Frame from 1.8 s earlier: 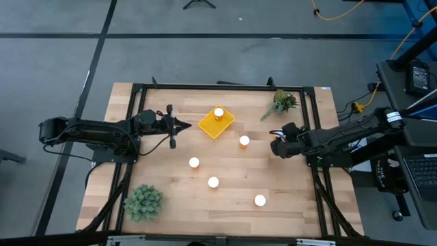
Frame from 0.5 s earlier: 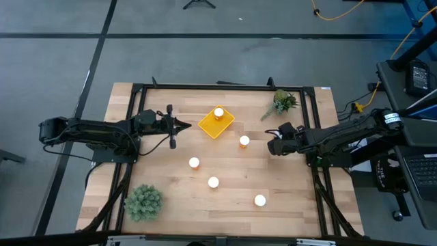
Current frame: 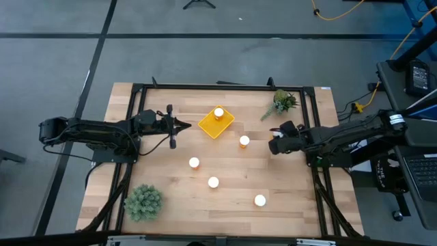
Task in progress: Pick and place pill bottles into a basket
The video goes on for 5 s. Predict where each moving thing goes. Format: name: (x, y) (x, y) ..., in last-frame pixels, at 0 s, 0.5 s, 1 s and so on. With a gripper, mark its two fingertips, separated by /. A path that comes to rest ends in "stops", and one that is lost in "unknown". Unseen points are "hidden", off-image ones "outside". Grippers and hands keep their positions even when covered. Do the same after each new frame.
orange pill bottle with white cap: (275, 135) (269, 131) (265, 132) (260, 130) (250, 124) (240, 117) (232, 113) (229, 115) (227, 116) stops
robot's right gripper: (274, 137)/(281, 133) (267, 134)/(273, 128) (262, 135)/(266, 127) (258, 134)/(262, 126) (248, 129)/(252, 120) (239, 122)/(242, 114) (230, 115)/(233, 106) (228, 117)/(231, 109) (225, 121)/(227, 113) stops

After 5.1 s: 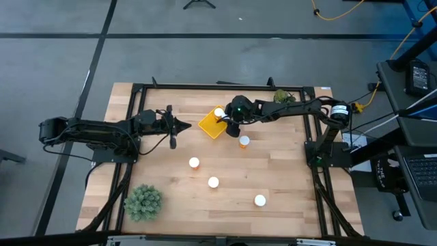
robot's right gripper: (225, 121)/(227, 113) (225, 121)/(227, 114) (225, 122)/(228, 114) (225, 123)/(228, 115) (225, 123)/(228, 115) (225, 124)/(228, 114) (225, 122)/(228, 111) (225, 114)/(228, 103) (236, 109)/(239, 100) (252, 125)/(253, 118) (261, 137)/(261, 132)

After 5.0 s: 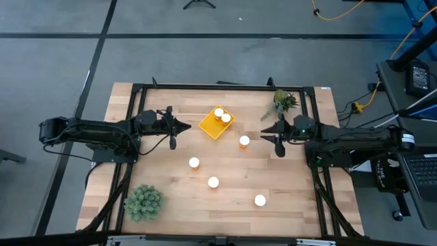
robot's right gripper: (261, 137)/(261, 132) (261, 139)/(262, 134) (259, 139)/(259, 135) (255, 144)/(256, 136) (251, 146)/(252, 136) (248, 148)/(249, 138) (243, 147)/(244, 137) (242, 147)/(243, 137) (241, 148)/(242, 137) (242, 144)/(243, 133) (243, 145)/(244, 134)

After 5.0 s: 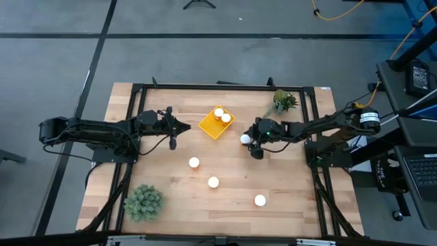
orange pill bottle with white cap: (244, 141) (244, 140) (244, 140) (244, 140) (244, 140) (244, 140) (242, 137) (238, 132) (232, 128) (225, 122) (221, 123)
robot's right gripper: (243, 145)/(244, 134) (243, 144)/(244, 135) (243, 144)/(244, 135) (243, 144)/(244, 135) (243, 144)/(244, 135) (242, 143)/(243, 135) (241, 142)/(241, 133) (236, 136)/(237, 127) (230, 133)/(231, 123) (223, 127)/(224, 117) (218, 127)/(219, 118)

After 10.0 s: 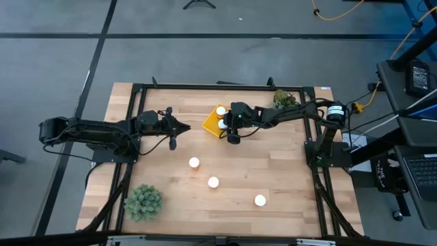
robot's left gripper: (190, 127)/(191, 128) (190, 127)/(191, 128) (190, 127)/(191, 128) (190, 127)/(191, 128) (190, 127)/(191, 128) (190, 128)/(190, 129) (190, 128)/(190, 129) (190, 135)/(190, 138) (190, 141)/(188, 150) (190, 143)/(188, 153) (186, 154)/(184, 165)
robot's right gripper: (222, 130)/(223, 120) (222, 130)/(223, 120) (223, 127)/(224, 117) (223, 127)/(224, 117) (222, 123)/(223, 113) (230, 121)/(231, 111) (244, 125)/(244, 122) (251, 128)/(251, 127) stops

